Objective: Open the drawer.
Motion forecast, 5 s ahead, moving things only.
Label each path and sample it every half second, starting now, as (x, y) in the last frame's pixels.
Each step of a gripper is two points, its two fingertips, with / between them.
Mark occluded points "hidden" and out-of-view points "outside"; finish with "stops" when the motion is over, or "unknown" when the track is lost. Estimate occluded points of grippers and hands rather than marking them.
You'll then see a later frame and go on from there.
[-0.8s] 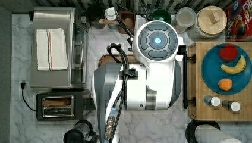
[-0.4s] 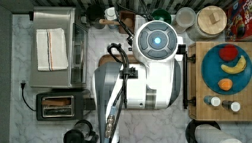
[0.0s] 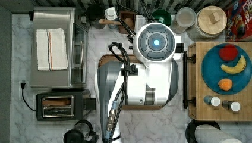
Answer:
gripper: (152, 59)/(137, 43) (157, 64)/(139, 55) (172, 74)/(153, 70) (190, 72)/(171, 68) (196, 70)/(177, 68) (195, 67)/(177, 67) (193, 71)/(176, 70) (196, 71)/(178, 69) (191, 73)/(174, 71) (189, 85)/(173, 83) (189, 77)/(172, 75)

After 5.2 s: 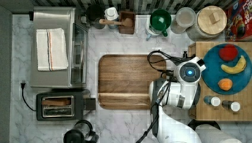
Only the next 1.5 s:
wooden drawer with black handle: (216, 81) (215, 81) (213, 81) (195, 81)
gripper: (189, 76)/(172, 73) (188, 76)/(172, 72) (185, 76)/(170, 69) (160, 74)/(145, 68)

